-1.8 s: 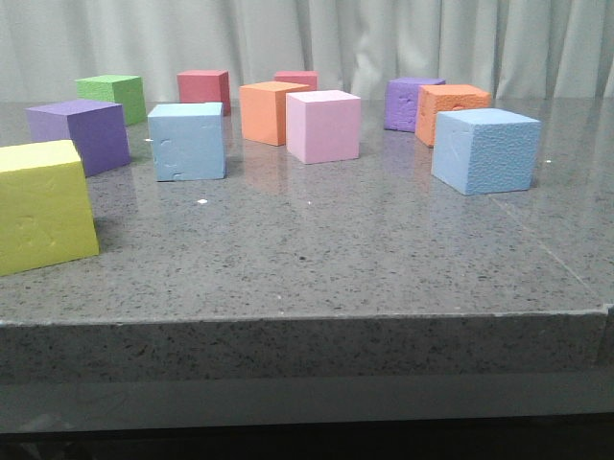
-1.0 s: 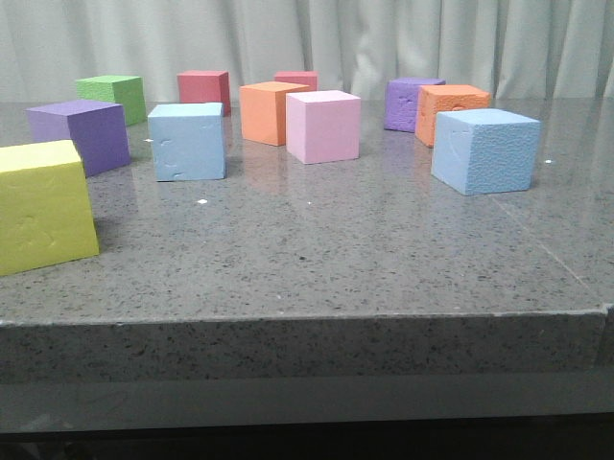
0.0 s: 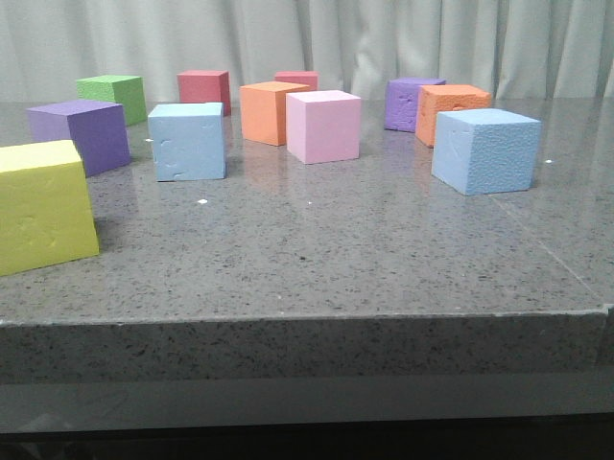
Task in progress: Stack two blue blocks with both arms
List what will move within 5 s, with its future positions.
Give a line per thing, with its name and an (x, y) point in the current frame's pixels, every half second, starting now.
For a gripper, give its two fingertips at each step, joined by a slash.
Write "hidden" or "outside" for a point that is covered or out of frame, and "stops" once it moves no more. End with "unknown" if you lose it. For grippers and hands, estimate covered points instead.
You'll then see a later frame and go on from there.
textured blue foam block: (485, 150) (485, 150) (485, 150) (485, 150) (485, 150) (485, 150) (479, 145) (448, 117) (399, 113) (296, 190) (296, 190)
robot's right gripper: outside outside outside outside outside outside/(578, 11) (427, 68)/(492, 80) (438, 113)/(487, 118) (325, 57)/(379, 69) (240, 141)/(307, 146) outside

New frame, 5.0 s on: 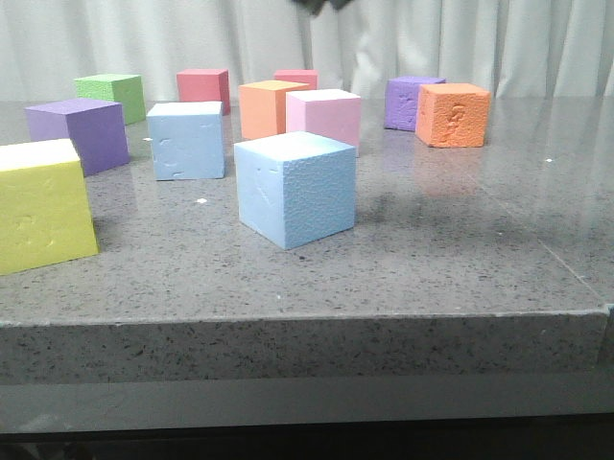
blue foam block: (187, 141) (187, 141) (187, 141) (187, 141) (187, 141) (187, 141) (181, 129) (174, 115) (187, 83) (239, 65) (275, 74)
robot's left gripper: outside outside outside outside outside (158, 46)/(226, 34) (167, 95)/(232, 85) (176, 87)/(219, 80) (158, 12)/(206, 2) (229, 2)/outside (264, 1)/outside

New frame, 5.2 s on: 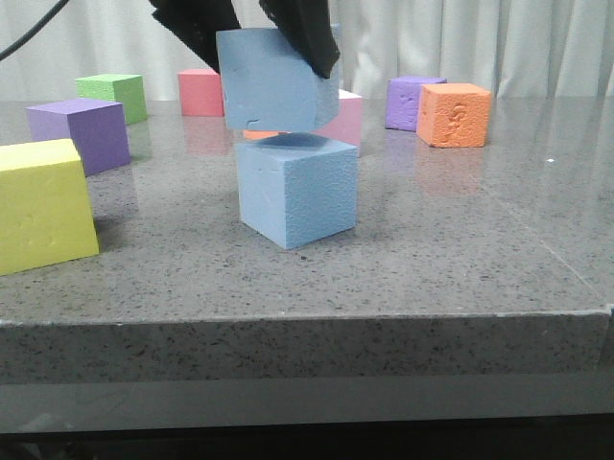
blue foam block: (279, 79) (282, 99) stops
robot's left gripper: (264, 9)/outside (269, 34)/(324, 20) outside outside outside outside outside outside outside outside outside

